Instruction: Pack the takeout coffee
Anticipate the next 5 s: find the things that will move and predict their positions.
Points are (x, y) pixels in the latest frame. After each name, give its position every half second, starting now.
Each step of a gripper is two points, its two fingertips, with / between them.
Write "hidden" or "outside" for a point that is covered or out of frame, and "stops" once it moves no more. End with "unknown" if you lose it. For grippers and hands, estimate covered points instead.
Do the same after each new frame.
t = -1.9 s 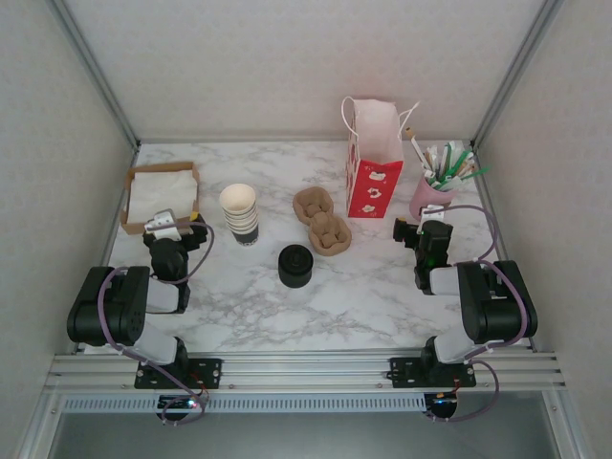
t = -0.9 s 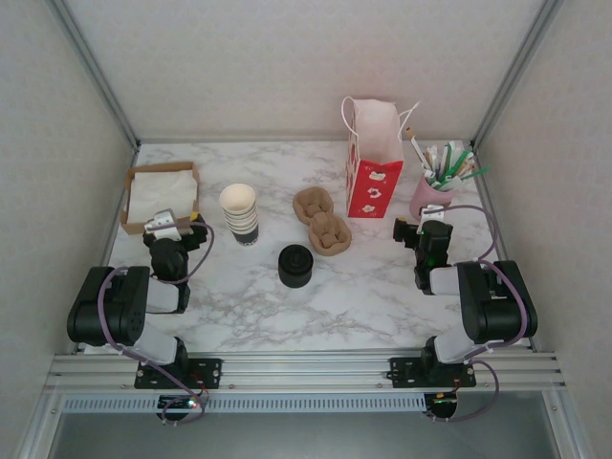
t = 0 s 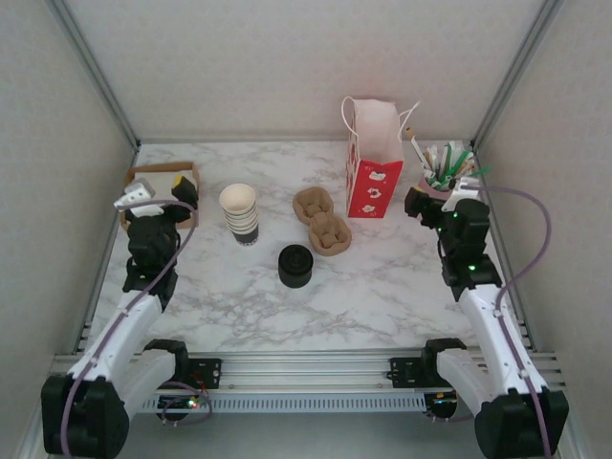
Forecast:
green paper cup: (239, 206) (239, 206) (239, 206) (239, 206) (239, 206) (239, 206) (239, 206) (238, 202) (236, 186) (268, 197) (319, 234)
robot's left gripper: (145, 192)/(177, 177) (139, 197)/(167, 178) (168, 196)/(192, 175) (207, 200)/(226, 191) (213, 198)/(225, 194) (215, 195)/(226, 192) (220, 199)/(224, 199) (221, 198)/(221, 198) (214, 184)/(215, 184) (232, 170)/(232, 170) (307, 226)/(307, 226)
robot's right gripper: (416, 189)/(451, 197) (411, 208)/(443, 221) (397, 220)/(424, 237) (362, 231)/(391, 243) (361, 238)/(392, 246) (365, 240)/(390, 246) (366, 241)/(389, 246) (367, 242)/(389, 247) (366, 239)/(389, 244) (366, 237)/(391, 242) (386, 229)/(421, 239)

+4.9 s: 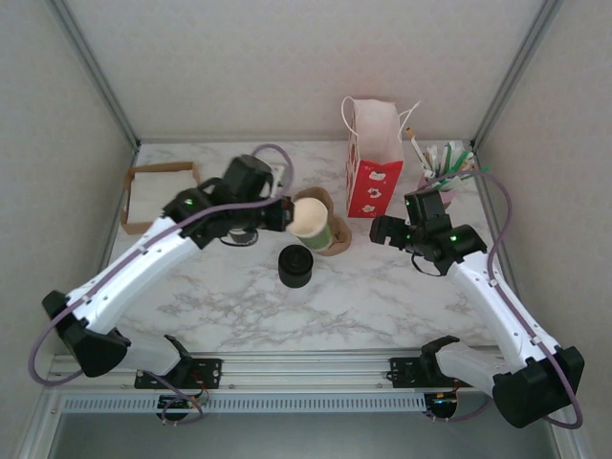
green paper cup: (312, 223) (347, 280) (342, 282) stops
robot's left gripper: (291, 211)/(291, 211) (333, 264)/(334, 264) (327, 267)/(327, 267) (321, 265)/(332, 269) (291, 236)/(328, 242) (243, 229)/(281, 226) (229, 243)/(256, 229) (235, 282)/(254, 266) (243, 280)/(256, 266) (249, 284)/(259, 272) (254, 284)/(262, 274)
robot's right gripper: (379, 230)/(413, 238) (404, 229)/(439, 244) (403, 230)/(438, 245) (400, 229)/(435, 244) (394, 231)/(429, 243) (363, 236)/(395, 242) (312, 251)/(344, 242) (290, 256)/(323, 245) (281, 255)/(312, 244) (282, 259)/(311, 249) (283, 259)/(310, 250)

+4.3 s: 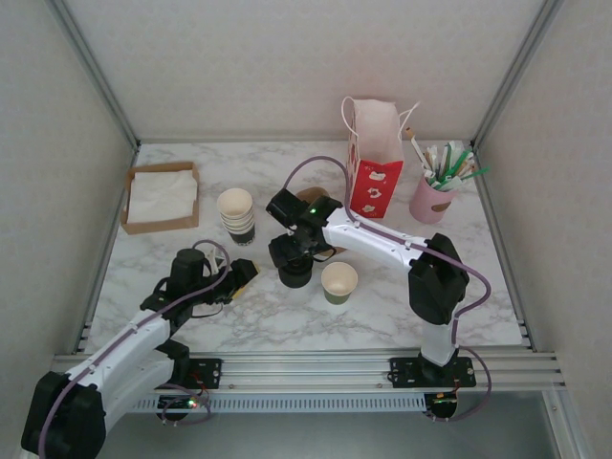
robot's left gripper: (245, 283)/(257, 269) (252, 284)/(261, 274) (255, 285)/(263, 275) (255, 285)/(263, 276) (255, 285)/(263, 276) (258, 281)/(265, 271) (265, 277)/(268, 270) (268, 277)/(271, 270) stops
robot's right gripper: (282, 258)/(312, 247) (282, 258)/(310, 249) (283, 261)/(311, 252) (284, 263)/(311, 254) (285, 262)/(310, 254) (285, 262)/(309, 254) (284, 262)/(308, 255) (283, 264)/(307, 256) stops

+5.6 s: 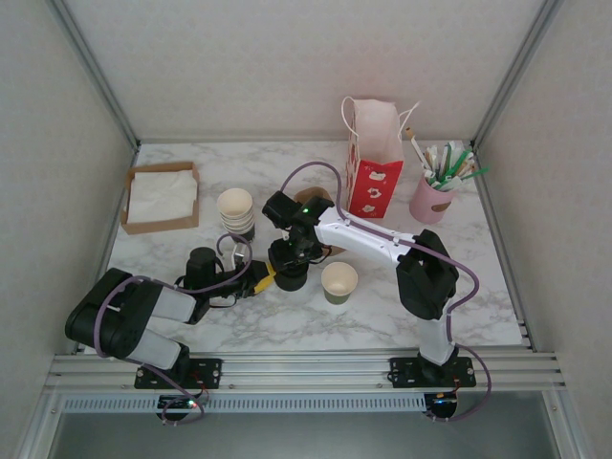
black cup lid: (292, 262) (292, 262) (292, 262) (292, 262) (292, 259) (300, 256) (321, 256) (353, 275) (346, 279) (344, 278) (341, 277)
robot's left gripper: (272, 278)/(274, 272) (272, 279)/(274, 273) (271, 281)/(274, 275) (271, 279)/(275, 271) (271, 279)/(275, 271) (267, 272)/(274, 261) (255, 261)/(273, 248) (258, 255)/(280, 247) (259, 253)/(282, 249) stops
robot's right gripper: (281, 265)/(303, 258) (281, 265)/(303, 258) (282, 265)/(303, 257) (282, 264)/(303, 257) (282, 262)/(304, 255) (287, 256)/(309, 248) (309, 254)/(333, 246) (340, 272)/(365, 265) (335, 278)/(359, 271) (328, 276)/(352, 268) (327, 276)/(351, 269)

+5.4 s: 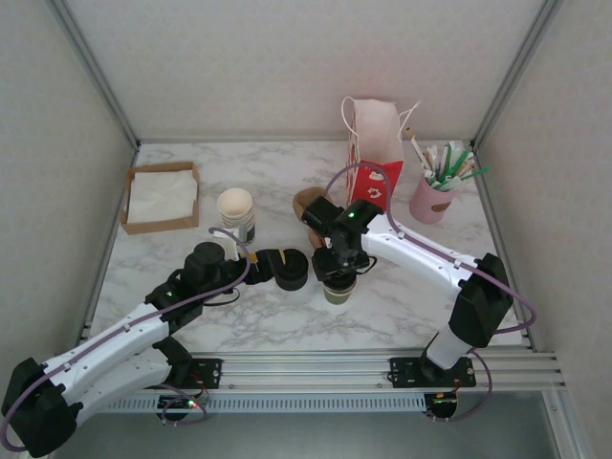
robot's left gripper: (257, 255)/(281, 252) (257, 255)/(281, 252) (257, 255)/(281, 253) (258, 256)/(282, 253) (269, 266)/(285, 264) stops

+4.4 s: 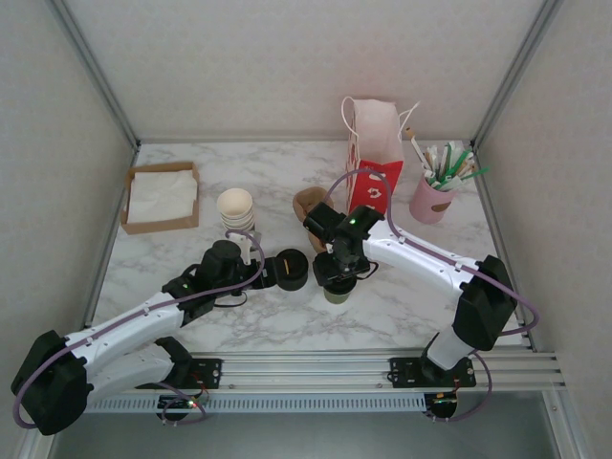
robot's left gripper: (270, 267)/(286, 265) (270, 267)/(286, 265) (270, 267)/(286, 265) (284, 274)/(290, 273) (308, 288)/(311, 288) stops

